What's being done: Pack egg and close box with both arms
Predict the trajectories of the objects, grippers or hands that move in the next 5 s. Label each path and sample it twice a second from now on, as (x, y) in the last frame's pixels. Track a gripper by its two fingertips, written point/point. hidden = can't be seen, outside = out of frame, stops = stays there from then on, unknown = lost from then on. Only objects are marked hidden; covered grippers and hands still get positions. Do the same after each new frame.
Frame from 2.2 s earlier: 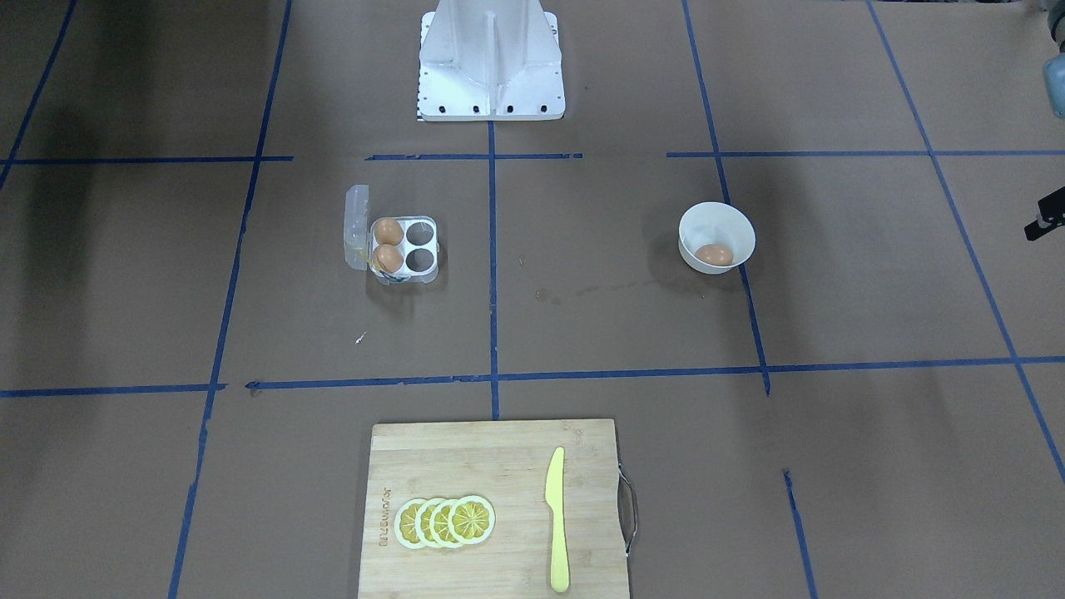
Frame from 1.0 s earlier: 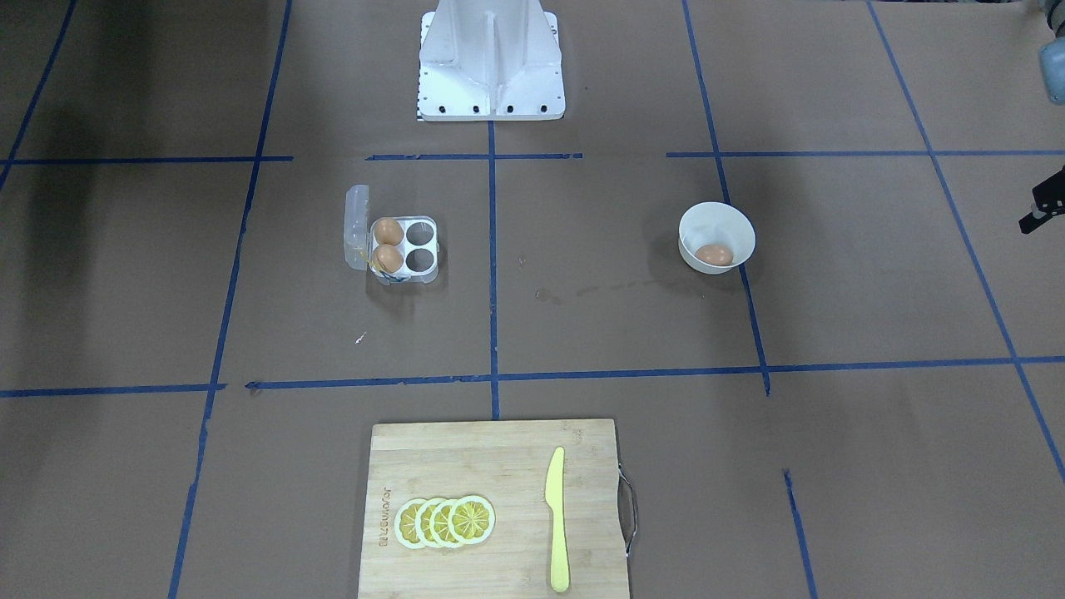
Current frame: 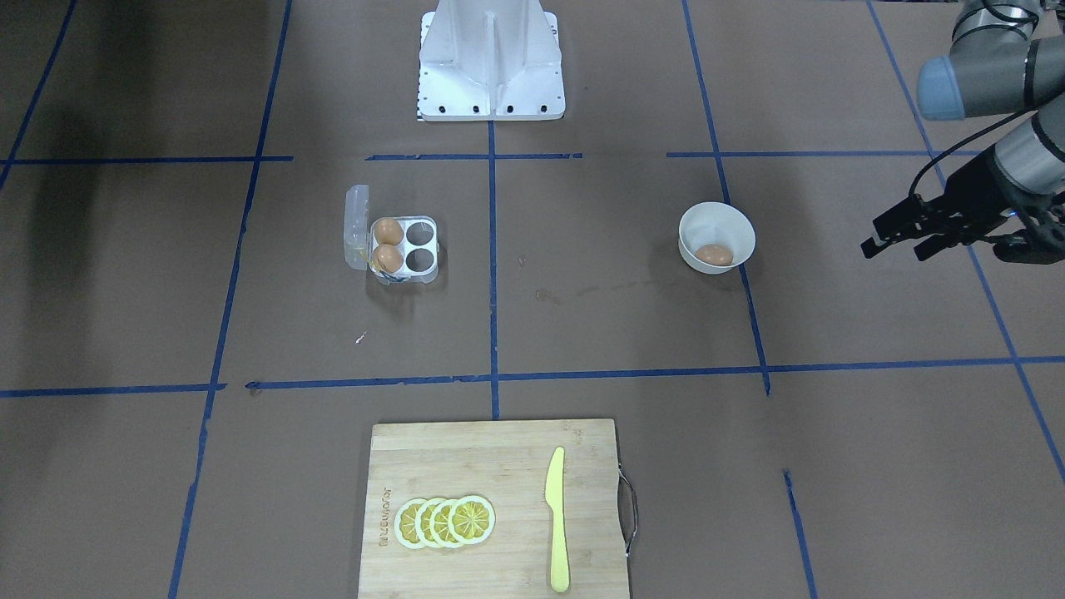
robot's left gripper: (912, 257)/(863, 254) (795, 249)/(756, 268) (727, 233)/(707, 268) (712, 227)/(701, 265) (712, 228)/(703, 261) (711, 229)/(703, 257) (715, 227)/(708, 254) (717, 227)/(710, 253) (721, 227)/(714, 255) stops

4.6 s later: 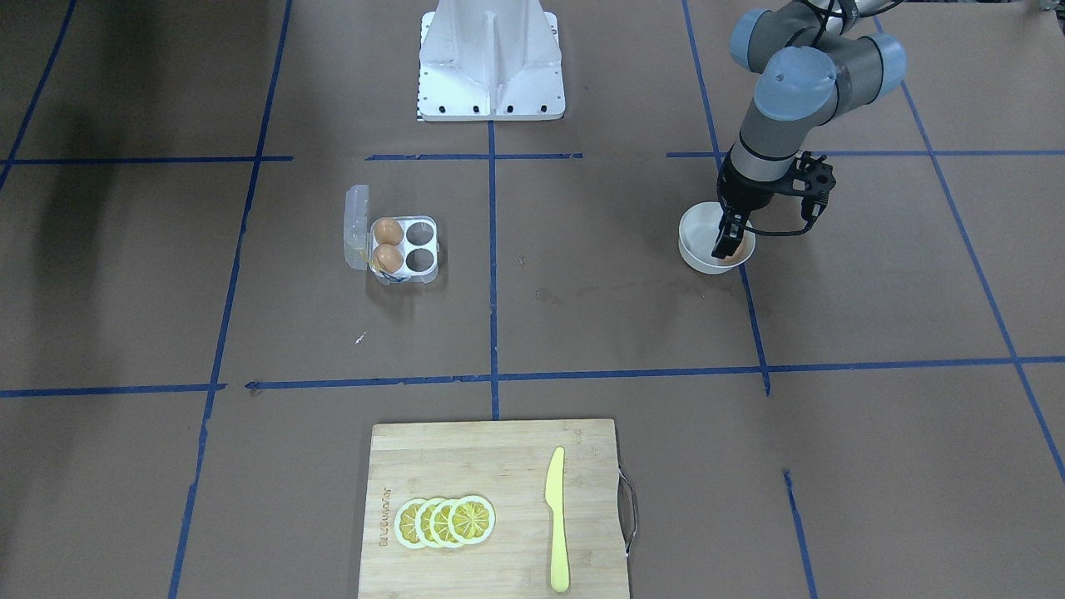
brown egg: (730, 250) (731, 248) (732, 246) (731, 244) (729, 242) (713, 240) (685, 237) (653, 234) (581, 222) (508, 210) (439, 198)
robot's left gripper: (724, 229)/(717, 257) (725, 229)/(718, 259) (730, 228)/(722, 262) (730, 228)/(722, 262) (730, 229)/(723, 262) (730, 229)/(723, 257) (712, 217)/(704, 246) (652, 221)/(639, 250) (573, 207)/(547, 228) (487, 198)/(453, 209) (453, 196)/(417, 200)

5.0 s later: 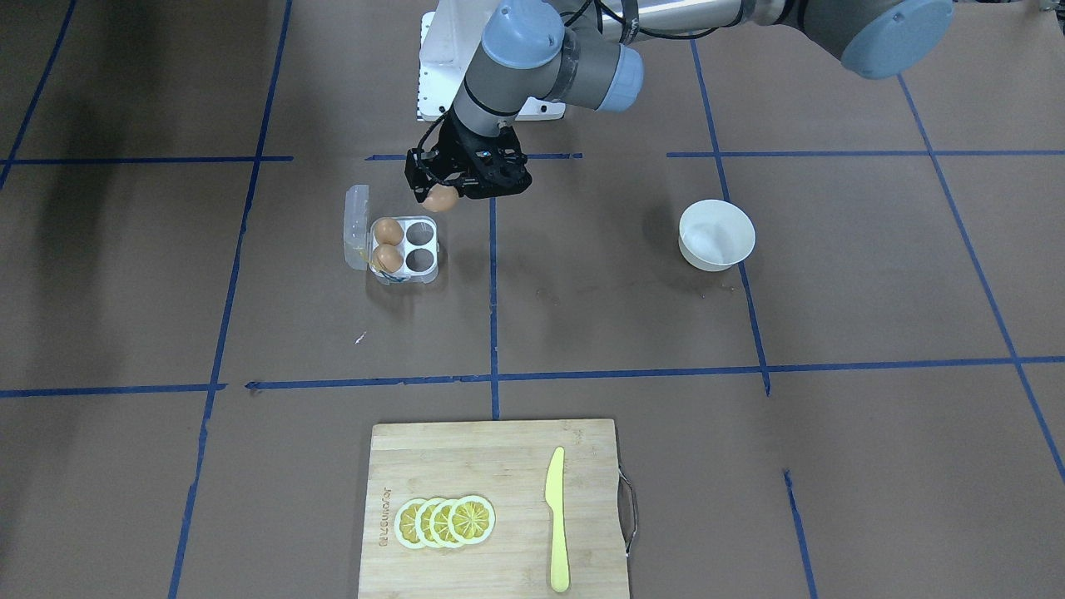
brown egg: (439, 198) (432, 205) (424, 212) (416, 219) (416, 222) stops
robot's left gripper: (454, 196)/(418, 200) (436, 201)/(400, 204) (436, 215)/(399, 216) (430, 221)/(393, 220) (427, 222)/(390, 222) (427, 224)/(388, 224) (435, 221)/(380, 220) (446, 218)/(390, 217) (546, 227)/(485, 223) (710, 268)/(644, 262) (911, 294)/(835, 281)
robot's right gripper: outside outside outside outside outside outside outside outside (48, 298)/outside (179, 291)/(117, 299) (247, 261)/(225, 263)

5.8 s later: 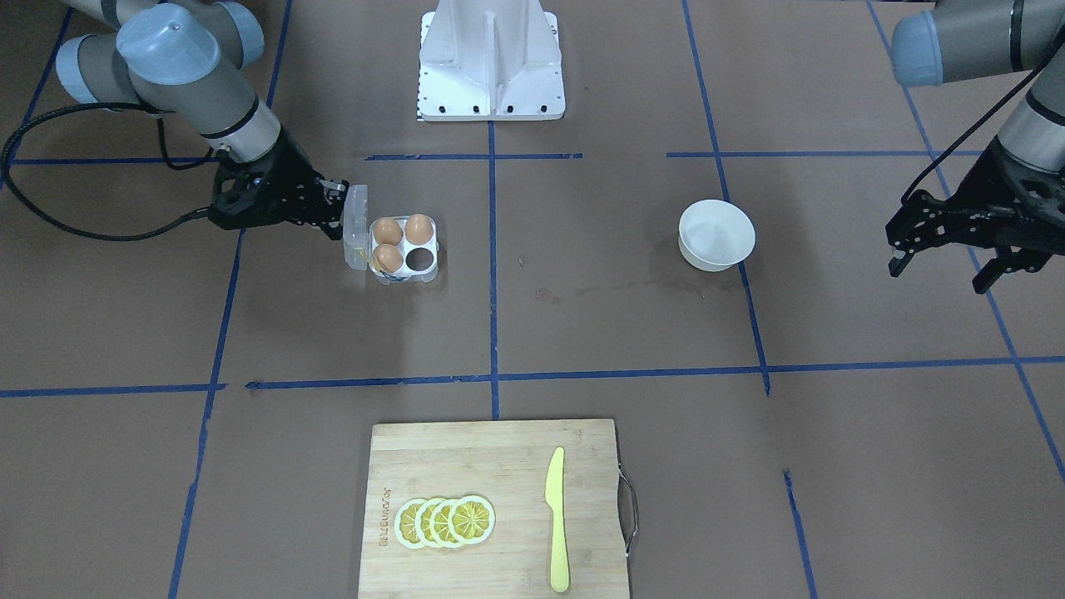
robot's left gripper: (974, 290)/(896, 274) (976, 289)/(897, 273) (1015, 288)/(933, 272) outside/(1032, 257) outside outside outside outside outside outside outside
robot's right gripper: (337, 238)/(337, 238) (403, 220)/(403, 220) (353, 241)/(353, 241) (210, 281)/(210, 281) (3, 290)/outside outside outside stops

